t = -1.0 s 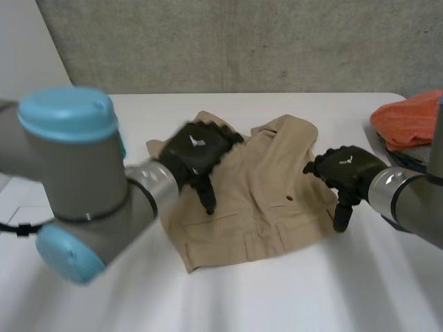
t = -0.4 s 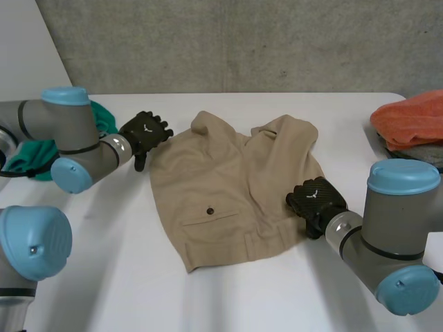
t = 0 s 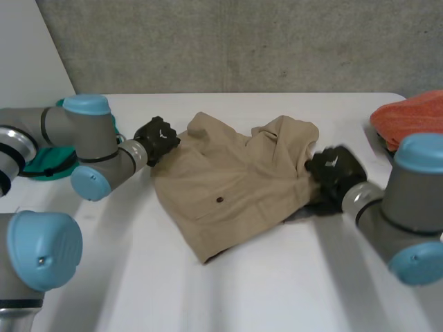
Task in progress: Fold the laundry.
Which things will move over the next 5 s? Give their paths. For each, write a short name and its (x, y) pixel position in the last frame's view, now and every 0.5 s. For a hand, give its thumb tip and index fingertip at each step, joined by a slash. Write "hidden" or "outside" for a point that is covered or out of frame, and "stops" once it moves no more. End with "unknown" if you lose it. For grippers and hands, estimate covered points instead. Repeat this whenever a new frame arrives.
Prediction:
khaki shorts: (237, 183) (267, 178) (272, 178) (271, 157) (265, 84) (246, 144) (239, 168) (239, 169) (240, 170) (239, 174) (247, 168)
left gloved robot hand: (158, 162)/(179, 142) (179, 198)/(200, 162) (150, 203)/(179, 155) (167, 206)/(186, 172) outside (141, 86)/(142, 26) (146, 116)/(150, 59) (155, 164)/(164, 116) (164, 212)/(178, 172) (167, 241)/(185, 200) (151, 192)/(165, 169)
right gloved robot hand: (320, 199)/(307, 167) (341, 131)/(311, 82) (327, 241)/(304, 177) (321, 201)/(312, 172) (367, 44)/(361, 21) (331, 90)/(336, 40) (319, 128)/(323, 77) (323, 162)/(319, 125) (327, 197)/(315, 173) (327, 214)/(311, 196) (354, 187)/(339, 169)

